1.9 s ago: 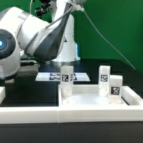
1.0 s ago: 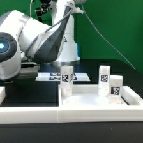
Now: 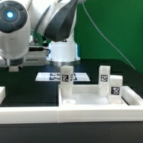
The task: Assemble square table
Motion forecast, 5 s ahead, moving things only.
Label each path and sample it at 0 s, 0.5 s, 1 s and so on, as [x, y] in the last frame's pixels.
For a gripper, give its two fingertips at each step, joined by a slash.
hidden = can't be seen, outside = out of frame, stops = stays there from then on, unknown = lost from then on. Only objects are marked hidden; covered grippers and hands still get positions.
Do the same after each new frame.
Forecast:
white table leg: [15, 68] [16, 69] [18, 70] [22, 71] [17, 71] [26, 69] [37, 67] [49, 65] [55, 64] [64, 64] [59, 67]
gripper: [8, 68]/[17, 68] [8, 69]/[17, 69] [13, 70]/[23, 70] [16, 70]/[26, 70] [14, 66]/[24, 67] [21, 64]/[32, 65] [27, 64]/[37, 65] [42, 59]/[53, 59] [48, 57]/[59, 58] [60, 56]/[71, 57] [55, 56]/[66, 58]

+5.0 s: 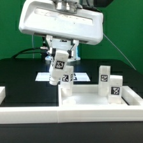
white table leg: [59, 67] [62, 68] [63, 69] [62, 72] [62, 74] [63, 77] [67, 79] [71, 81] [73, 82] [70, 84] [69, 87]
gripper: [55, 56]/[66, 58] [57, 58]/[69, 59] [57, 59]/[69, 60] [62, 67]/[74, 67] [62, 66]/[75, 66] [60, 68]/[73, 68] [61, 69]/[74, 69] [66, 72]/[79, 70] [66, 74]/[79, 73] [62, 75]/[75, 74] [63, 77]/[75, 76]

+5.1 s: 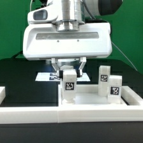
white table leg: [69, 87] [68, 88] [65, 90] [64, 90] [64, 90] [64, 90] [64, 90] [63, 90] [63, 90] [64, 90] [66, 89]
white square tabletop: [91, 98] [88, 98] [87, 98] [86, 98] [86, 98] [86, 98] [86, 98] [86, 98] [86, 98] [87, 98] [88, 97]
white table leg: [67, 81] [64, 81] stops
white table leg: [104, 81] [101, 81] [100, 81] stops
white table leg: [115, 91] [112, 91] [110, 91] [109, 91] [109, 91] [109, 91] [109, 91] [109, 91] [109, 91] [111, 90] [113, 89]
gripper: [63, 78]/[75, 77] [63, 80]/[75, 80] [59, 79]/[72, 79] [52, 78]/[79, 80] [50, 74]/[78, 75] [56, 78]/[84, 77] [55, 81]/[82, 77] [50, 82]/[77, 79] [54, 83]/[70, 82] [56, 83]/[68, 82] [58, 83]/[69, 83]

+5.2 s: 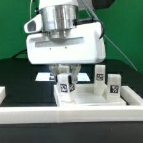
white table leg: [67, 89] [75, 89] [80, 89] [83, 90] [82, 90] [82, 90] [82, 90] [82, 90] [81, 90] [82, 90] [83, 90]
white square tabletop: [89, 97] [97, 98] [100, 97] [101, 97] [101, 97] [101, 97] [101, 97] [101, 97] [101, 97] [102, 97] [103, 97]
white table leg: [63, 81] [71, 81] [73, 81] [74, 81] [74, 81] [74, 81] [74, 81] [74, 81] [74, 81] [75, 80] [76, 80]
white table leg: [100, 80] [108, 80] [110, 80] [110, 80] [110, 80] [110, 80] [110, 80] [110, 80] [110, 80] [112, 80] [113, 80]
white table leg: [114, 89] [122, 90] [126, 89] [126, 89] stops
gripper: [60, 83]/[70, 83] [70, 82]/[75, 84] [78, 82]/[80, 84] [80, 82]/[80, 85] [75, 82]/[87, 85] [70, 83]/[92, 85] [70, 83]/[97, 83] [77, 83]/[90, 83] [76, 83]/[88, 83] [78, 83]/[87, 84] [83, 83]/[86, 85]

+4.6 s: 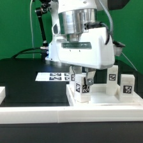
gripper: [80, 83]/[87, 84] [84, 83]/[86, 85] [86, 83]/[85, 86] [85, 82]/[85, 87] [80, 83]/[91, 87] [71, 82]/[95, 84] [72, 83]/[99, 82] [76, 83]/[91, 82] [76, 83]/[88, 83] [78, 82]/[86, 84] [80, 81]/[85, 84]

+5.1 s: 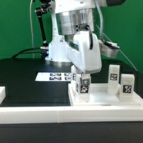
gripper: [81, 81]/[85, 84] [83, 81]/[84, 85] [84, 81]/[84, 86] [80, 79]/[94, 86] [75, 80]/[97, 85] [69, 82]/[95, 83] [68, 83]/[95, 82] [76, 83]/[88, 83] [77, 82]/[88, 83] [79, 81]/[87, 84] [81, 81]/[85, 85]

